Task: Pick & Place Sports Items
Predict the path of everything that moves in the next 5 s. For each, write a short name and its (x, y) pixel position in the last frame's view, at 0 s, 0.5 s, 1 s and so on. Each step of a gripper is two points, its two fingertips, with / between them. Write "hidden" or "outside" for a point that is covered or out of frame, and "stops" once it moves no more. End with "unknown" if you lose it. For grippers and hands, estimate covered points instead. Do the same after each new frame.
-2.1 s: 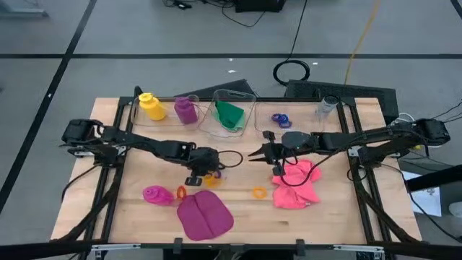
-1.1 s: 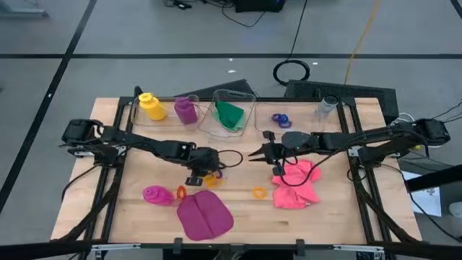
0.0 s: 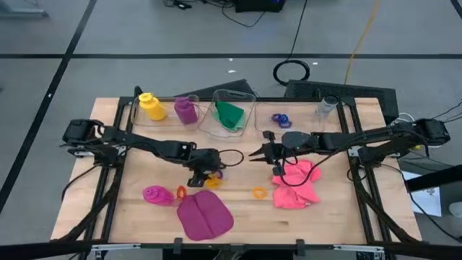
black hair band: hidden hidden hidden hidden hidden (214, 165) (213, 163) (215, 156) (222, 149) stops
left gripper: (214, 173)/(216, 163) (215, 171)/(216, 164) (215, 169)/(216, 164) (215, 168)/(215, 163) (214, 166)/(215, 163) (214, 165)/(214, 162) (212, 163)/(213, 160) (214, 157)/(214, 154) (220, 150)/(220, 148) stops
right gripper: (248, 155)/(249, 160) (248, 155)/(249, 160) (248, 155)/(248, 160) (248, 154)/(248, 159) (248, 153)/(248, 158) (248, 152)/(248, 157) (247, 152)/(248, 156) (242, 150)/(243, 156) (231, 145)/(231, 156) (220, 143)/(220, 154) (219, 145)/(219, 149)

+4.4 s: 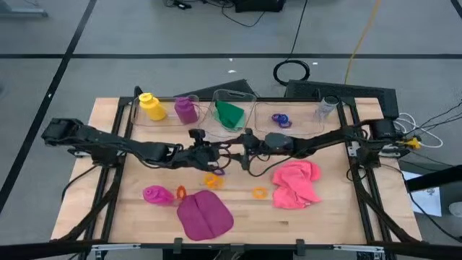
black hair band: (223, 147) (222, 147) (220, 145) (219, 146) (240, 132) (257, 128) (273, 128) (279, 129) stops
left gripper: (222, 148)/(222, 145) (220, 149)/(220, 146) (219, 149)/(219, 142) (216, 153)/(217, 139) (201, 152)/(199, 139) (200, 152)/(199, 139) (204, 153)/(203, 140) (205, 153)/(205, 141) (205, 153)/(205, 141) (205, 157)/(206, 145) (207, 165)/(209, 154)
right gripper: (220, 143)/(220, 155) (219, 144)/(219, 149) (219, 145)/(219, 148) (219, 146)/(219, 149) (241, 132)/(241, 135) (258, 127)/(258, 130) (272, 126)/(272, 128) (278, 125)/(278, 129) (277, 122)/(275, 131) (269, 124)/(267, 135) (258, 132)/(255, 142)

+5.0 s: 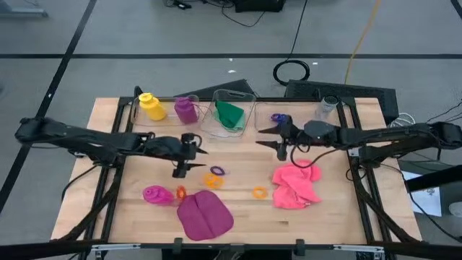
purple hair band: (217, 170) (217, 170) (217, 170) (217, 170) (216, 170) (215, 168) (214, 167) (213, 166) (211, 162) (212, 158) (216, 153)
left gripper: (206, 165)/(209, 153) (211, 171)/(215, 160) (213, 173)/(216, 162) (213, 172)/(216, 162) (213, 170)/(215, 163) (212, 168)/(213, 164) (212, 166)/(213, 164) (211, 165)/(211, 162) (208, 162)/(209, 159) (209, 158)/(209, 155) (214, 154)/(214, 151)
right gripper: (258, 131)/(256, 142) (256, 133)/(253, 144) (255, 134)/(252, 144) (255, 134)/(252, 144) (255, 134)/(253, 144) (255, 134)/(253, 144) (255, 134)/(253, 144) (255, 134)/(253, 144) (255, 134)/(253, 144) (248, 136)/(246, 146) (234, 139)/(232, 148)

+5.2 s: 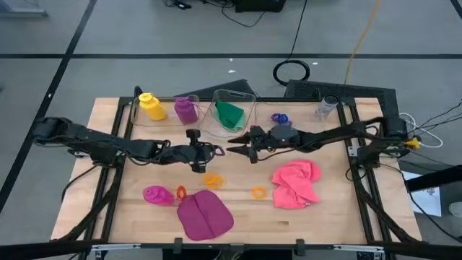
purple hair band: (218, 151) (220, 149) (221, 148) (222, 147) (227, 143) (232, 140) (248, 127) (275, 120) (289, 124) (292, 126) (292, 126)
left gripper: (216, 152)/(216, 149) (218, 151)/(218, 148) (219, 150)/(219, 147) (219, 151)/(218, 146) (214, 153)/(213, 145) (209, 155)/(207, 144) (207, 156)/(205, 145) (209, 157)/(208, 146) stops
right gripper: (227, 141)/(226, 149) (225, 144)/(224, 151) (223, 146)/(222, 152) (222, 147)/(222, 150) (228, 143)/(228, 146) (233, 140)/(233, 143) (250, 128)/(250, 130) (276, 119)/(275, 122) (289, 122)/(288, 125) stops

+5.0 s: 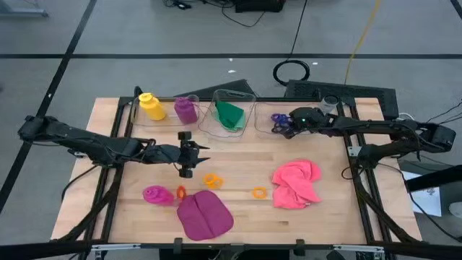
yellow-orange hair band: (210, 178) (210, 178) (210, 178) (210, 178) (210, 178) (210, 178) (209, 178) (208, 178) (205, 174) (208, 169) (216, 164)
left gripper: (210, 158)/(210, 148) (210, 158)/(210, 148) (210, 158)/(210, 148) (214, 173)/(217, 164) (211, 178)/(216, 169) (207, 178)/(211, 170) (205, 178)/(208, 172) (204, 177)/(206, 173) (202, 172)/(203, 169) (205, 169)/(206, 166) (212, 164)/(213, 161)
right gripper: (292, 123)/(290, 127) (291, 120)/(288, 130) (275, 119)/(270, 129) (259, 142)/(258, 151) (256, 151)/(258, 161) (256, 151)/(258, 160) (256, 150)/(258, 160) (256, 150)/(258, 160) (256, 150)/(258, 160) (254, 151)/(255, 160) (249, 151)/(249, 160)

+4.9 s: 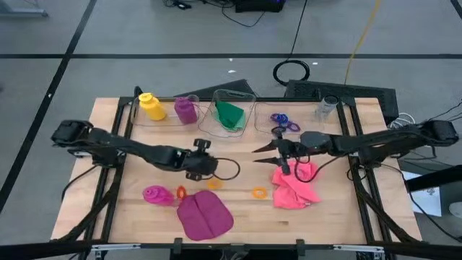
yellow-orange hair band: (212, 166) (230, 154) (234, 152) (234, 151) (234, 150) (233, 149) (238, 144) (270, 120) (287, 115) (290, 118) (289, 119)
left gripper: (209, 167)/(209, 164) (226, 154)/(226, 150) (230, 153)/(230, 149) (231, 151)/(231, 148) (230, 153)/(231, 146) (229, 155)/(230, 144) (216, 154)/(214, 142) (206, 159)/(207, 147) (203, 161)/(206, 151) stops
right gripper: (252, 152)/(253, 161) (237, 149)/(237, 157) (235, 146)/(235, 157) (235, 147)/(235, 154) (235, 148)/(235, 152) (236, 149)/(236, 151) (240, 145)/(240, 147) (271, 122)/(270, 124) (288, 116)/(287, 118) (292, 118)/(291, 120) (292, 118)/(291, 121)

